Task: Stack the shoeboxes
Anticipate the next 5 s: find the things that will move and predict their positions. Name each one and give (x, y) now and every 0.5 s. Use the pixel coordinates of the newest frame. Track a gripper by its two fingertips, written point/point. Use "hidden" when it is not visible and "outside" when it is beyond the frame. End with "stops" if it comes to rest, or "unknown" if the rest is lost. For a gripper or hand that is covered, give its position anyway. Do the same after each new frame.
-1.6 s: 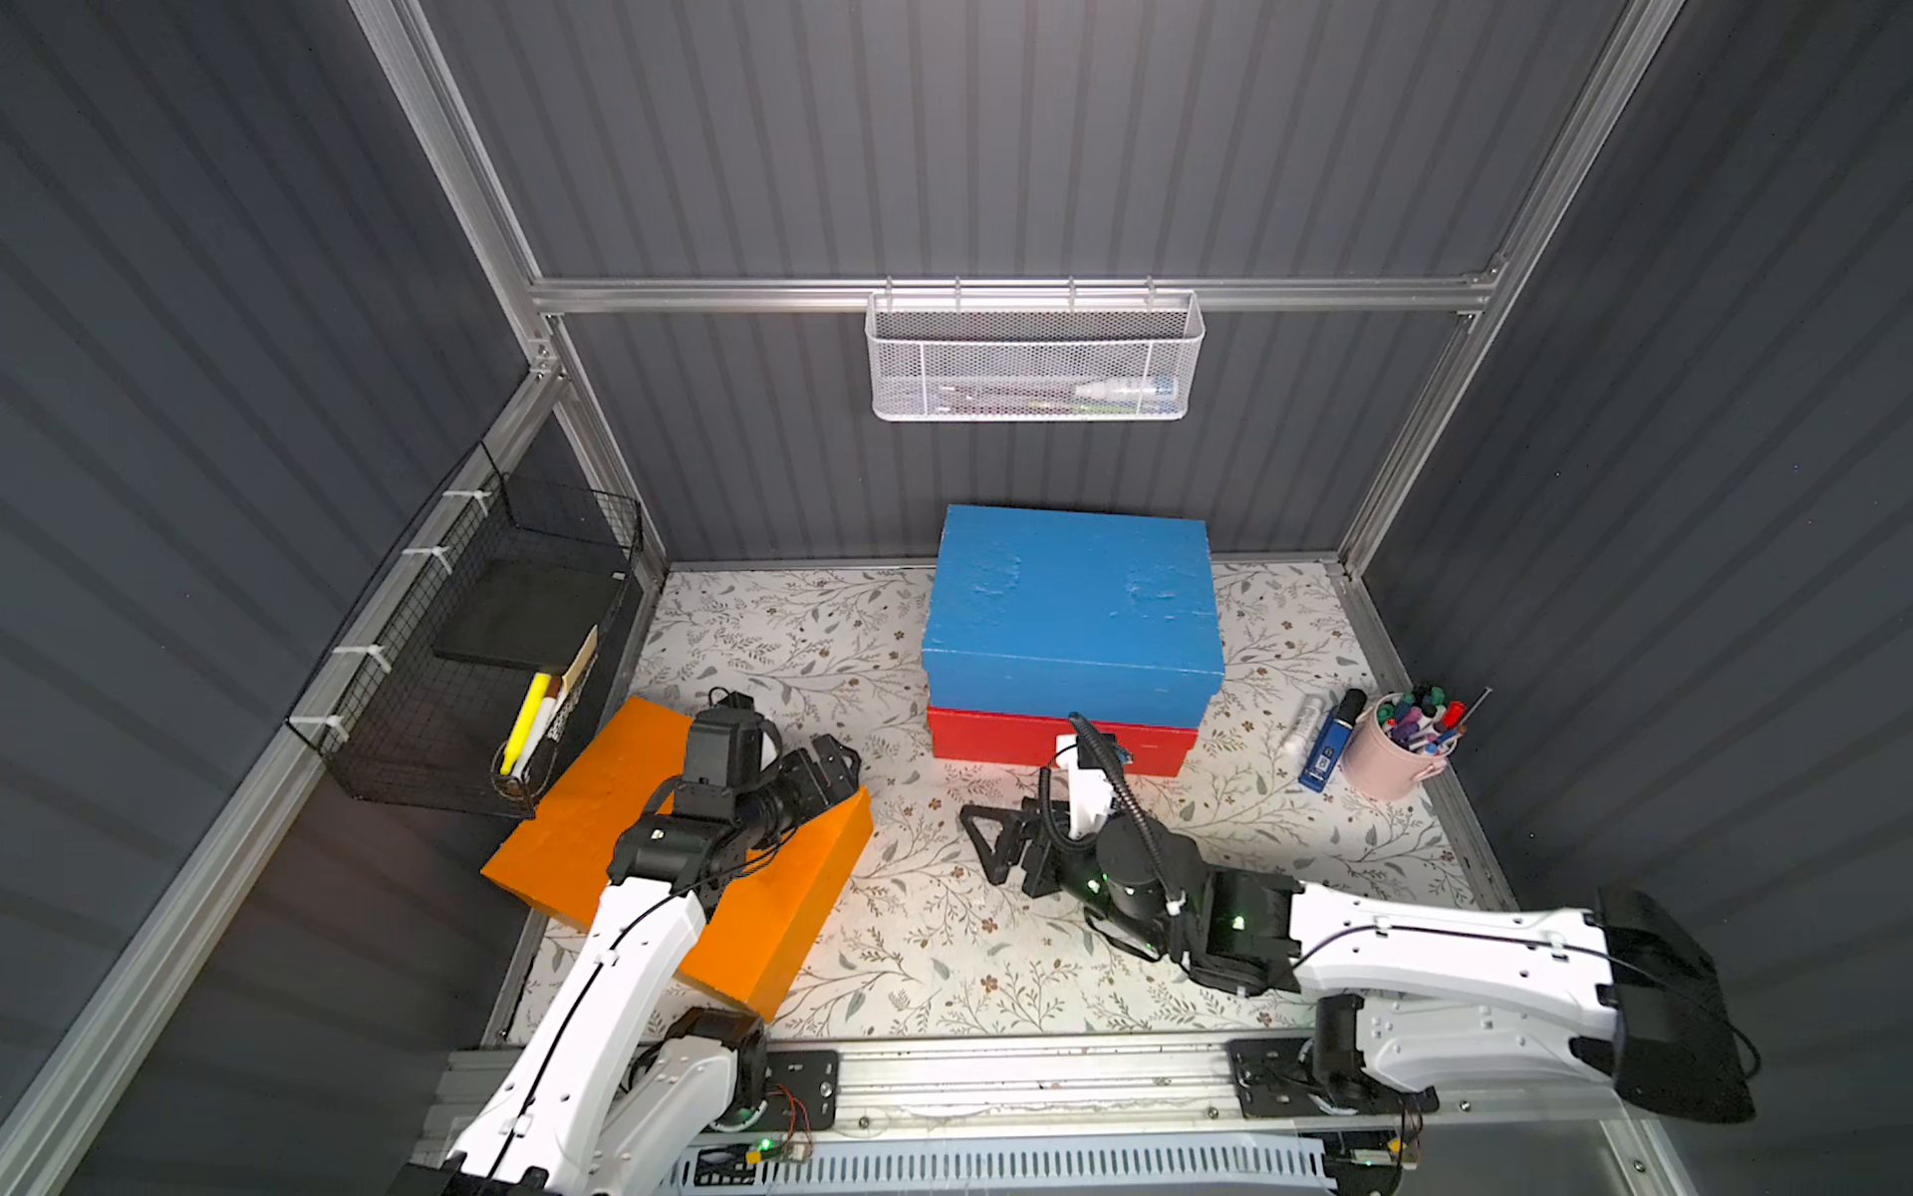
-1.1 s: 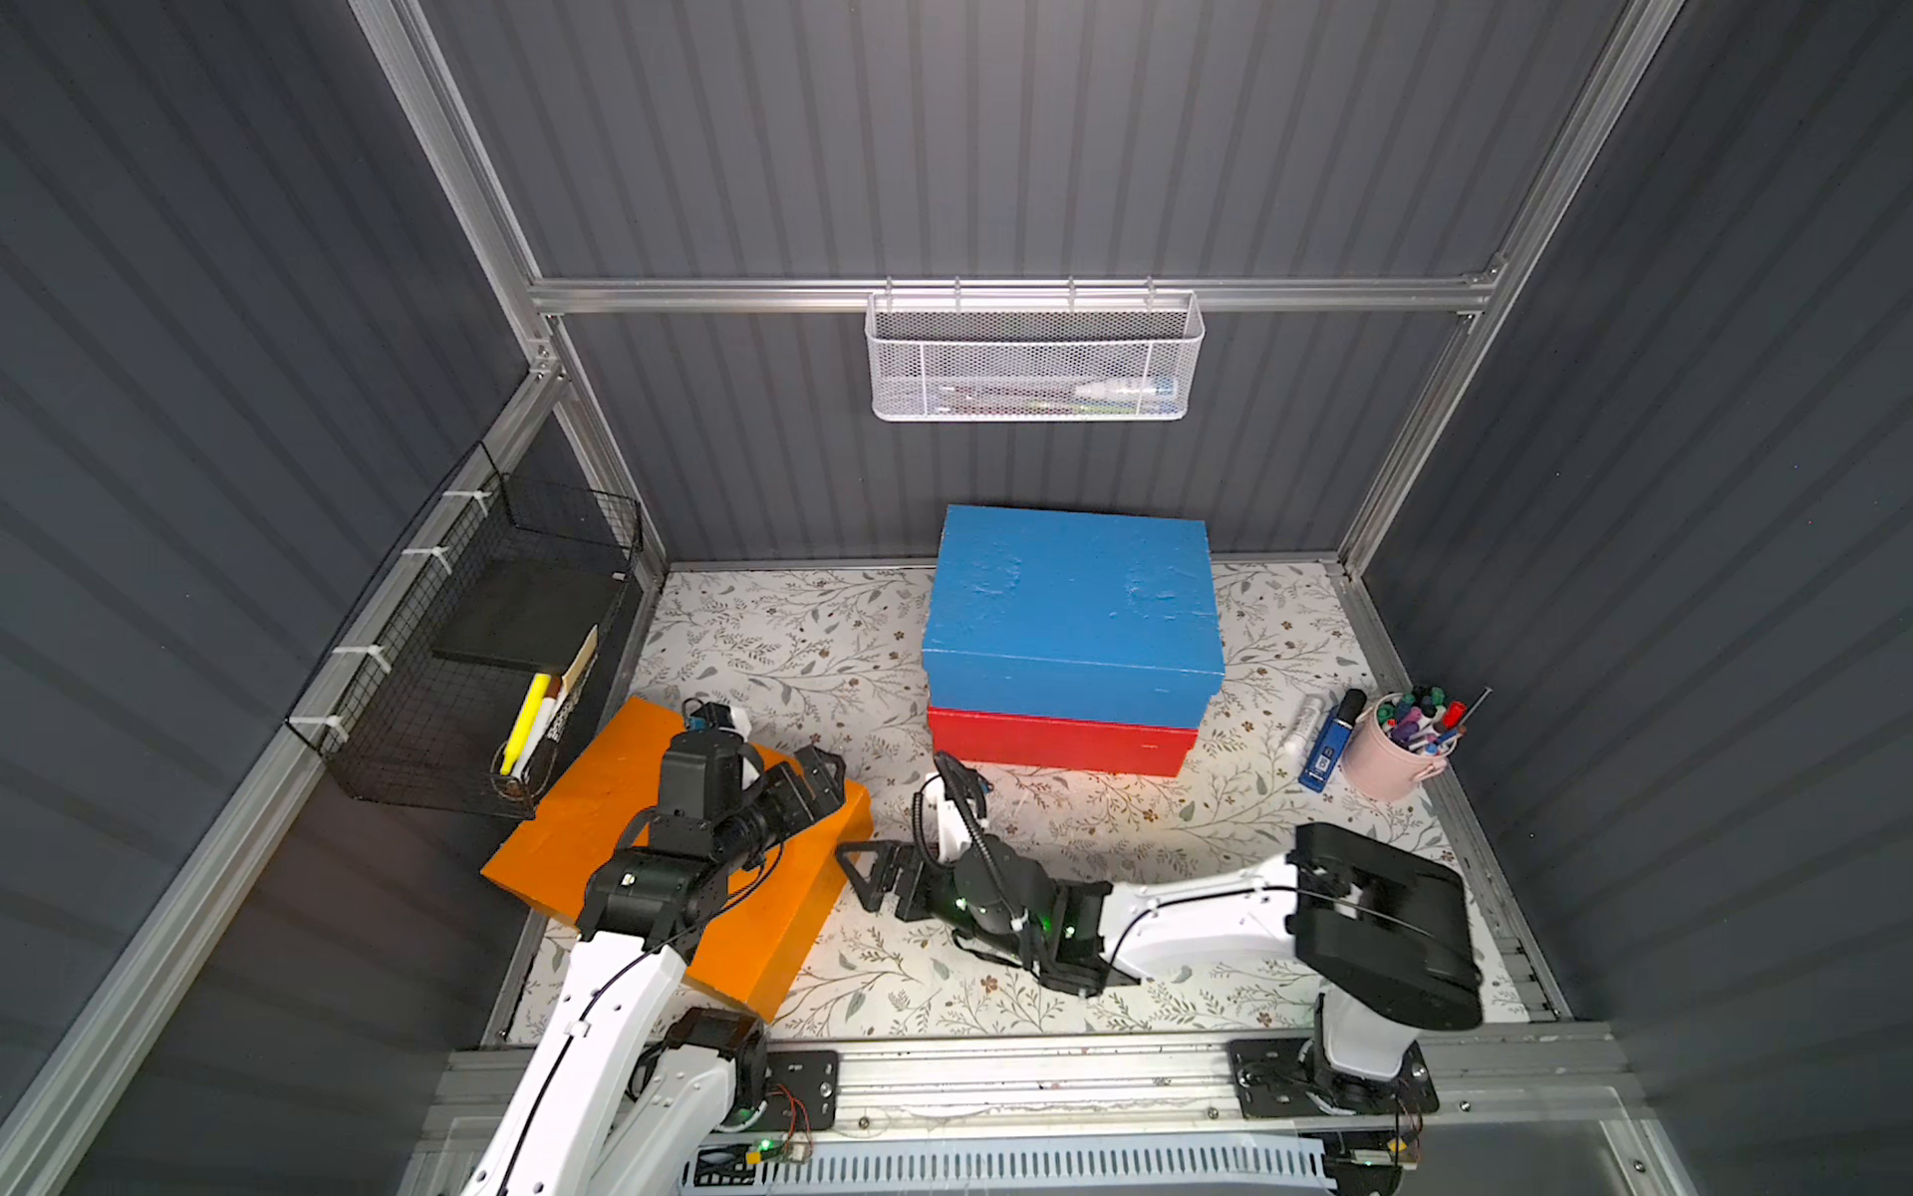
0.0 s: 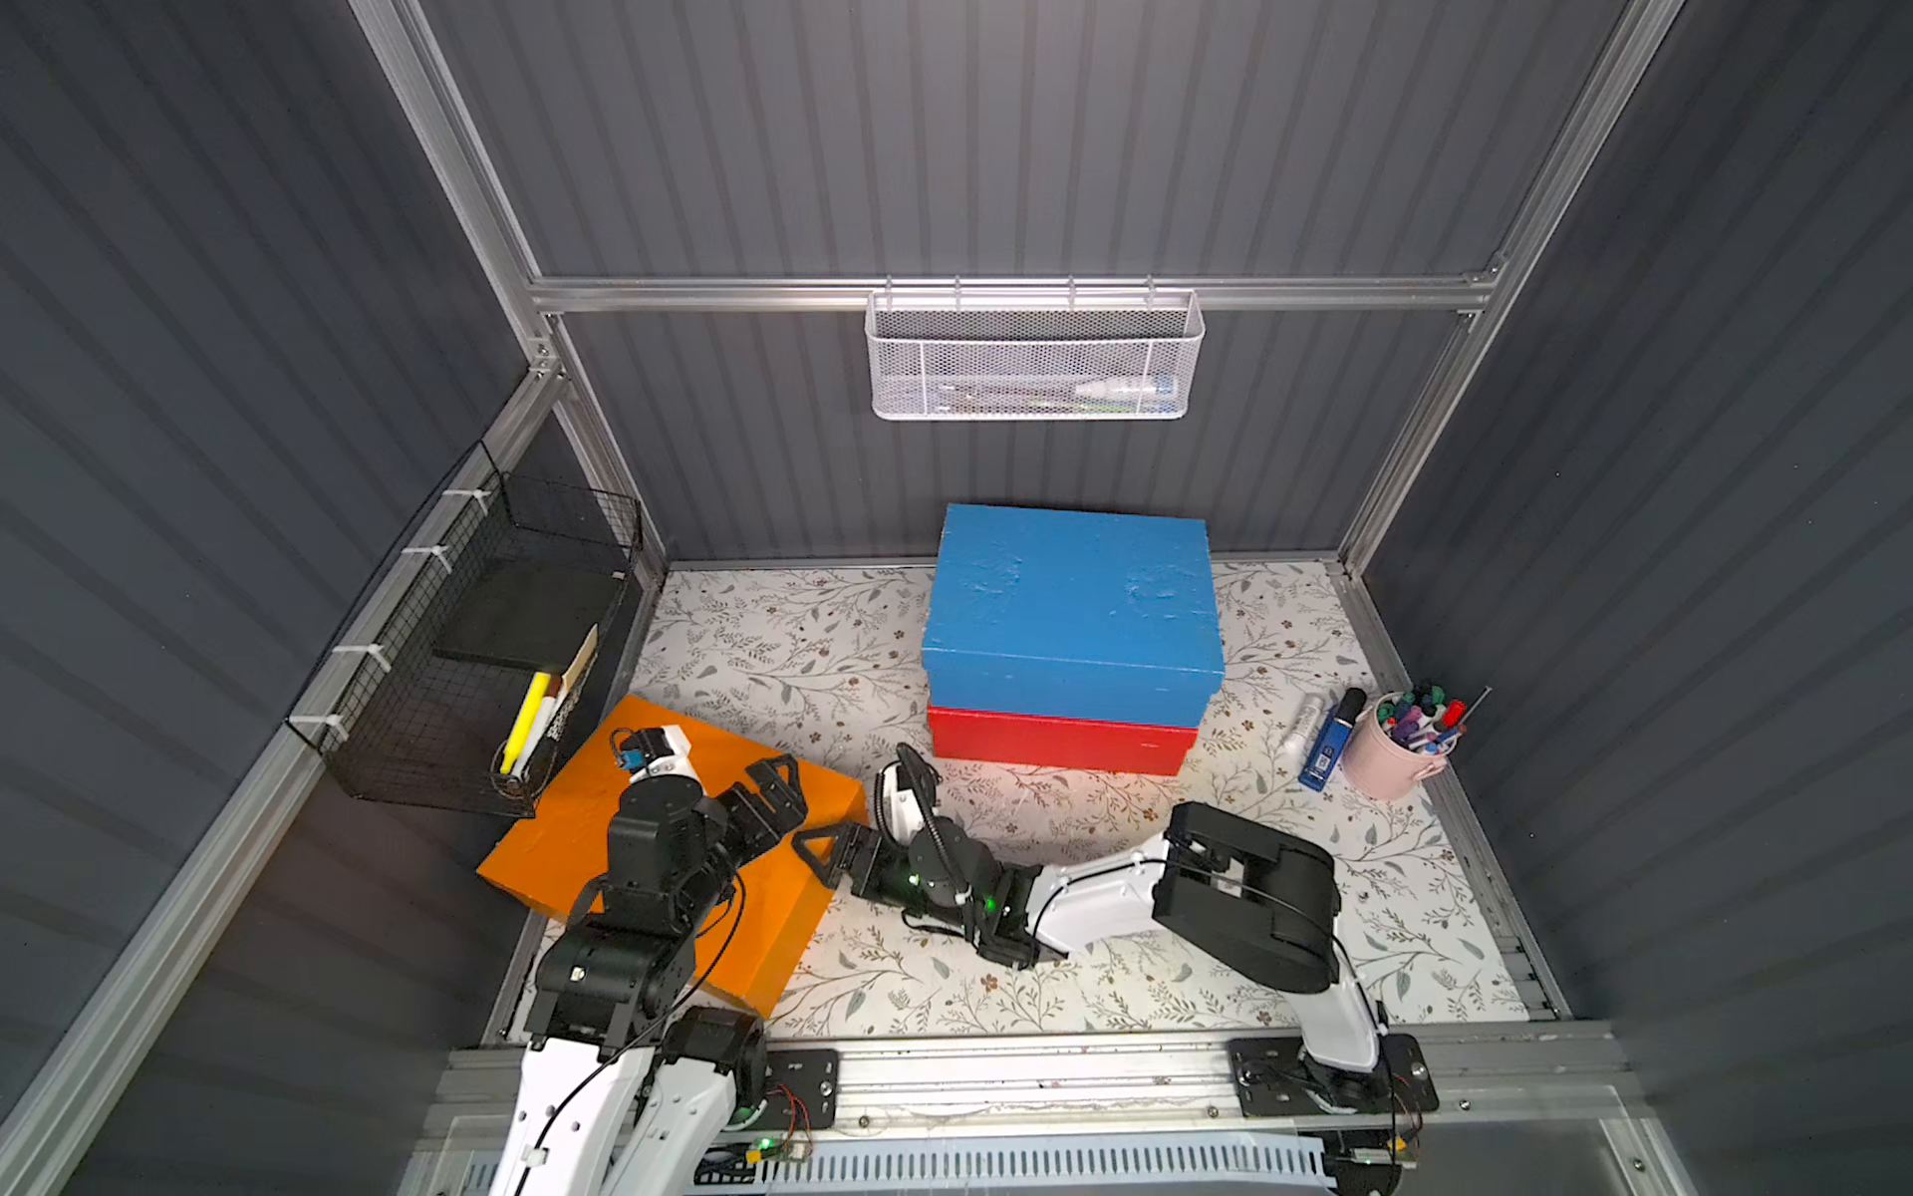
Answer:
orange shoebox: (682, 846) (680, 846) (679, 846) (669, 844) (661, 843) (689, 844) (752, 848) (792, 852) (792, 852) (801, 861) (855, 870)
left gripper: (795, 759)/(804, 798) (795, 759)/(804, 798) (795, 759)/(804, 798) (795, 759)/(804, 798) (795, 759)/(804, 798) (796, 759)/(805, 798) (803, 756)/(803, 773) (816, 747)/(792, 709) (753, 688)/(741, 664) (750, 712)/(729, 682) (798, 739)/(774, 706)
right gripper: (795, 837)/(831, 885) (801, 834)/(832, 875) (807, 831)/(834, 864) (796, 835)/(825, 866) (788, 837)/(818, 867) (818, 837)/(846, 865) (898, 845)/(924, 870) (977, 864)/(1007, 891) (930, 864)/(965, 891) (924, 852)/(960, 882) (974, 828)/(1004, 858)

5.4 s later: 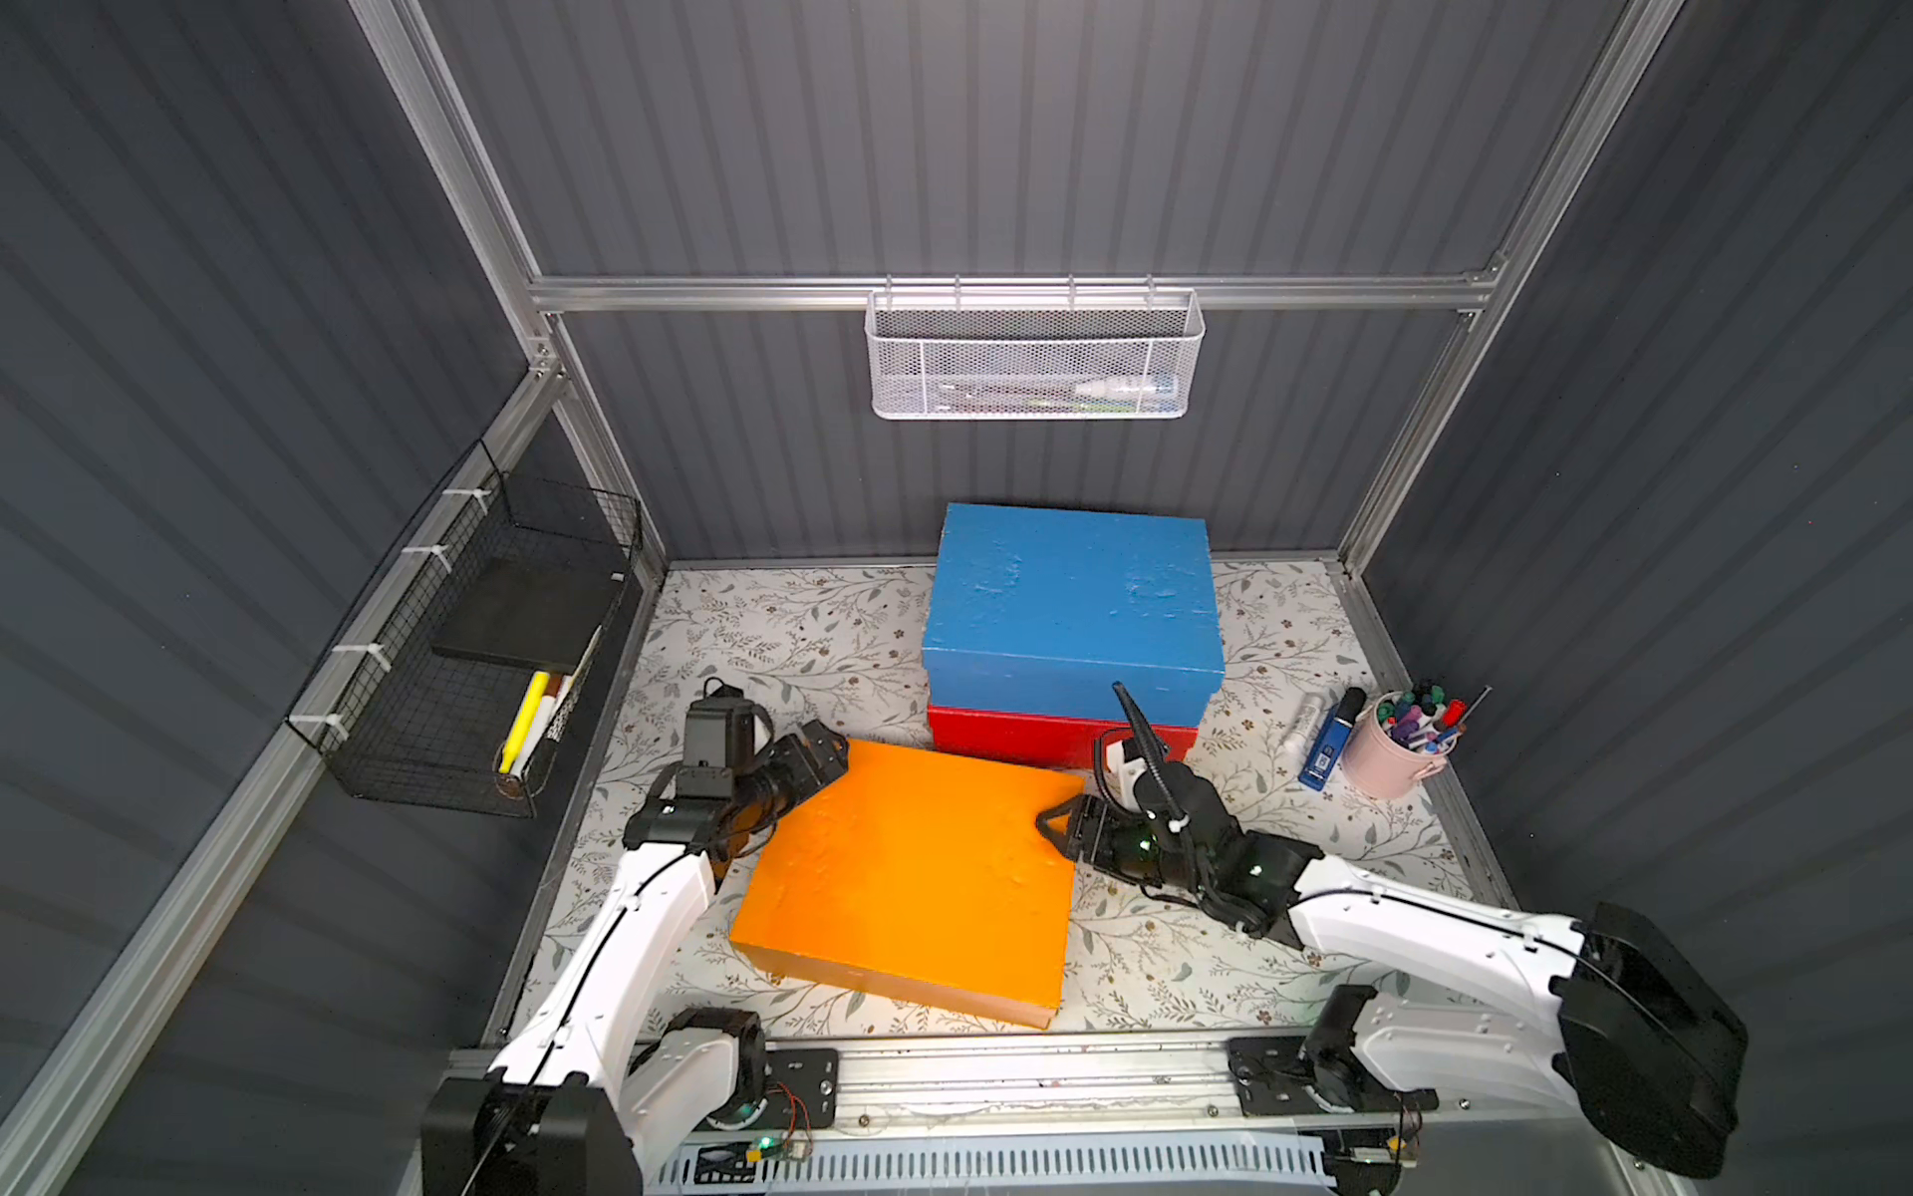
orange shoebox: (915, 879) (1001, 870) (1013, 879) (1013, 879) (1015, 879) (1013, 840) (1019, 750) (1025, 634) (1029, 598) (1030, 572) (1028, 568)
left gripper: (849, 753)/(828, 733) (939, 750)/(918, 742) (930, 783)/(909, 771) (942, 803)/(915, 789) (949, 814)/(920, 797) (945, 780)/(915, 765) (936, 685)/(900, 673) (942, 559)/(906, 547) (952, 527)/(924, 508) (958, 503)/(933, 479) (951, 496)/(923, 472)
right gripper: (1034, 819)/(1064, 852) (1112, 807)/(1139, 843) (1133, 819)/(1160, 858) (1112, 853)/(1145, 892) (1103, 864)/(1137, 904) (1106, 828)/(1139, 873) (1121, 745)/(1160, 801) (1127, 616)/(1154, 676) (1120, 564)/(1147, 604) (1117, 524)/(1143, 550) (1120, 509)/(1144, 533)

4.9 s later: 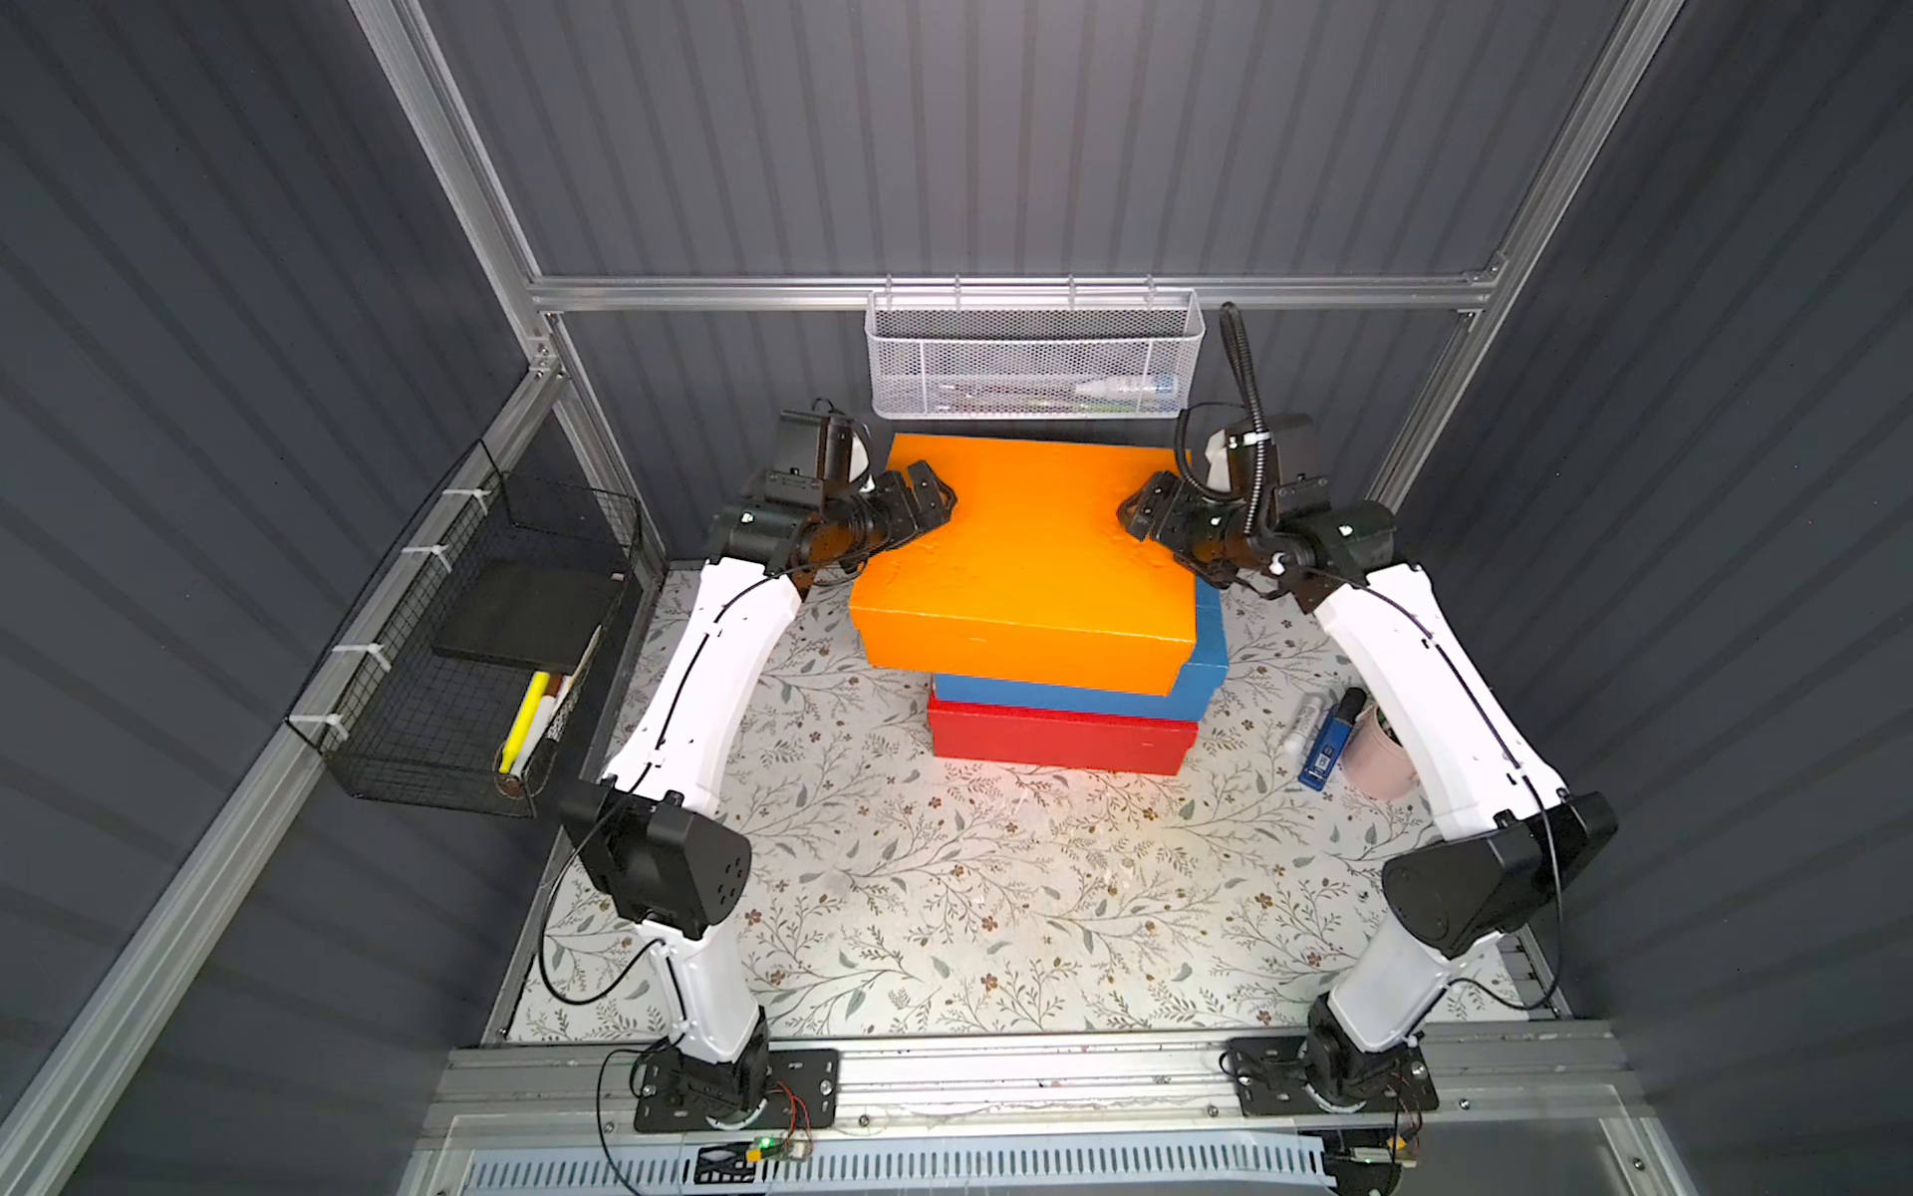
orange shoebox: (1028, 568) (1026, 566) (1022, 567) (1019, 568) (1019, 568) (1019, 559) (1019, 544) (1019, 541) (1019, 541) (1041, 536) (1070, 533)
left gripper: (953, 496)/(927, 472) (943, 496)/(910, 472) (906, 486)/(874, 463) (849, 546)/(819, 529) (854, 642)/(824, 632) (872, 642)/(842, 630) (885, 625)/(855, 611) (881, 588)/(846, 576) (893, 508)/(860, 494) (923, 483)/(888, 468) (962, 483)/(923, 466)
right gripper: (1121, 511)/(1145, 535) (1119, 498)/(1143, 525) (1143, 477)/(1163, 509) (1198, 525)/(1216, 565) (1175, 606)/(1197, 658) (1149, 617)/(1168, 666) (1147, 606)/(1160, 654) (1174, 597)/(1188, 645) (1274, 588)/(1279, 626) (1261, 591)/(1276, 622) (1252, 583)/(1269, 615)

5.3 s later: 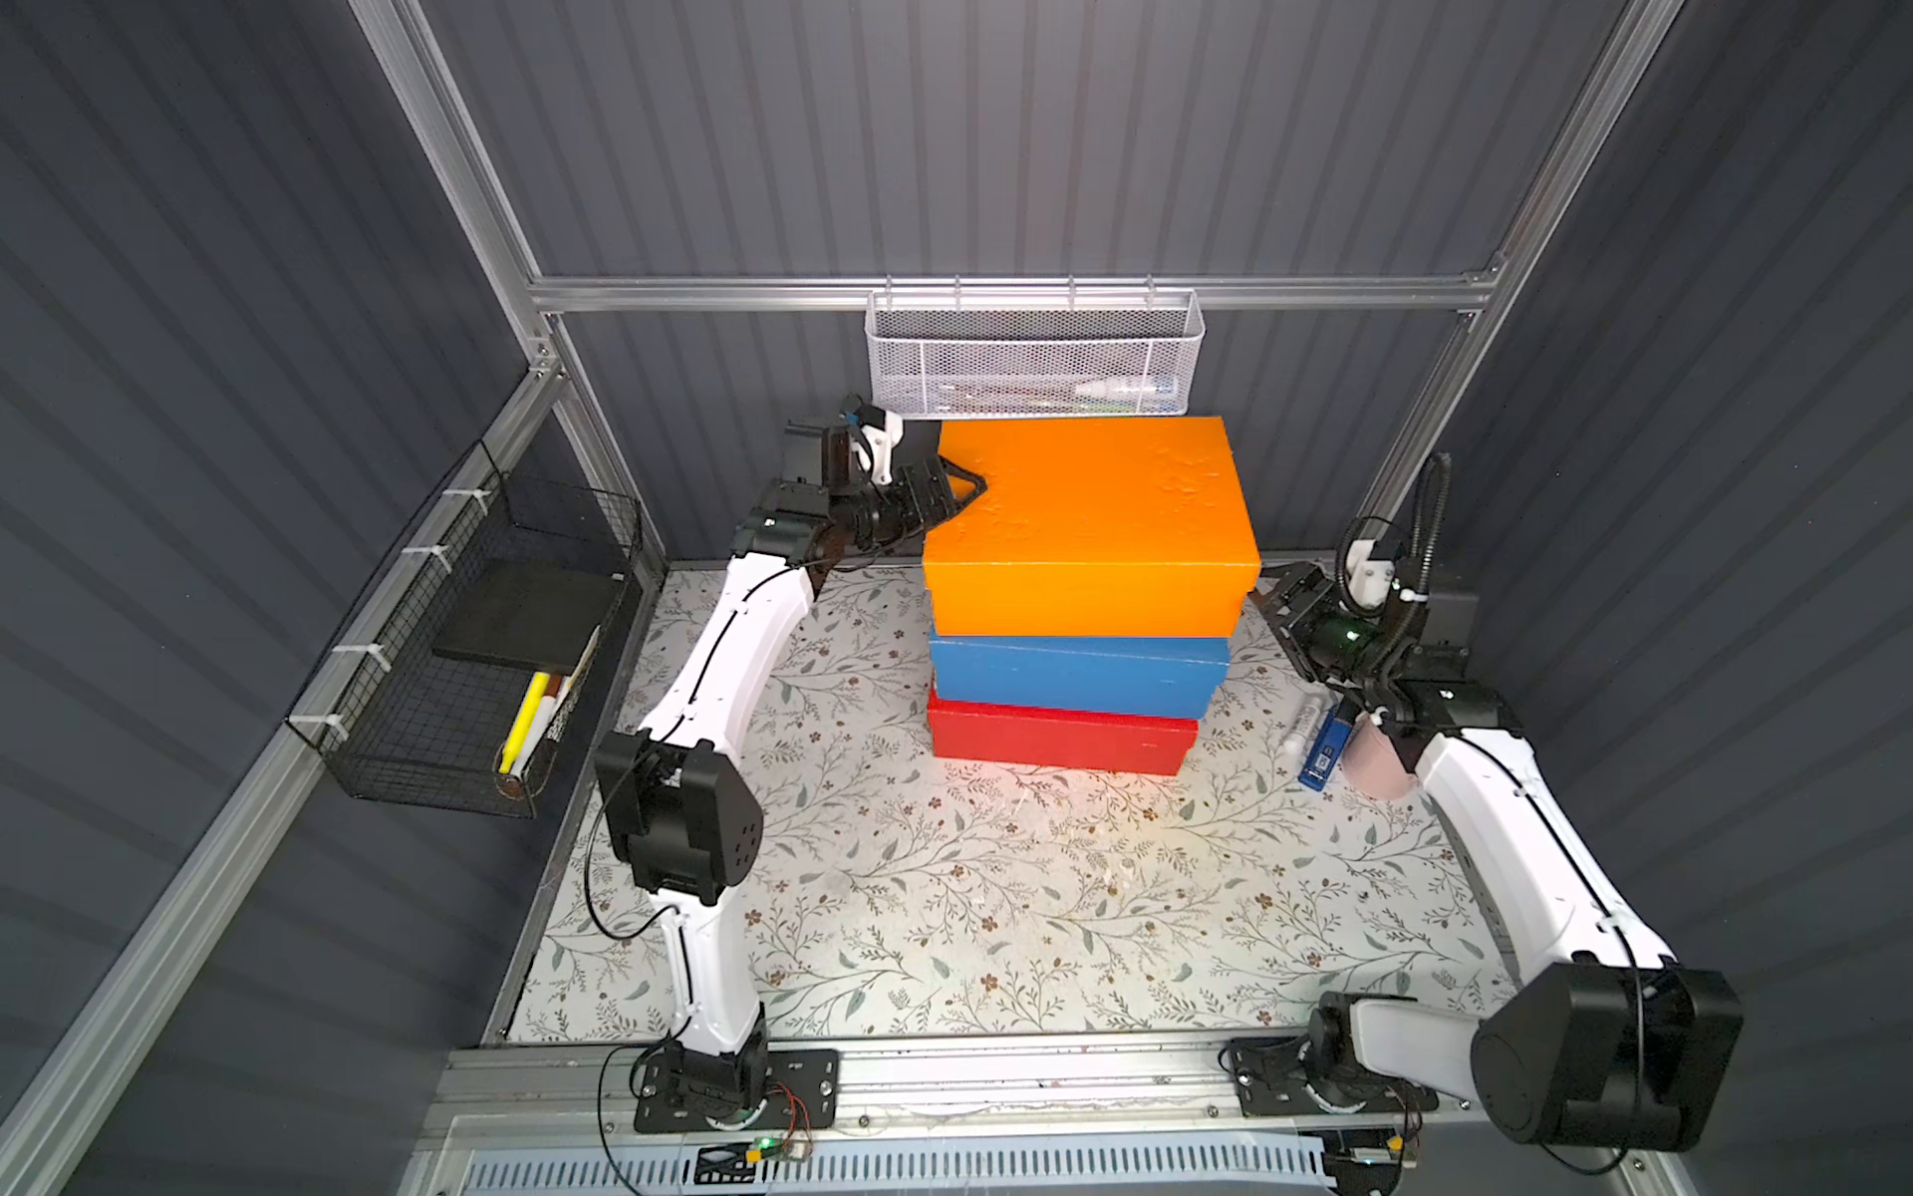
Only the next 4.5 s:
left gripper: (986, 484)/(945, 466) (985, 484)/(947, 468) (969, 498)/(930, 481) (930, 545)/(894, 524) (897, 594)/(862, 570) (896, 616)/(861, 591) (850, 712)/(821, 694) (807, 783)/(777, 774) (811, 773)/(780, 765) (815, 763)/(782, 756)
right gripper: (1252, 577)/(1267, 610) (1254, 598)/(1252, 629) (1267, 606)/(1275, 638) (1260, 619)/(1266, 649) (1243, 634)/(1239, 662) (1254, 642)/(1254, 671) (1291, 682)/(1286, 718) (1279, 718)/(1261, 759) (1261, 711)/(1245, 756) (1243, 705)/(1228, 752)

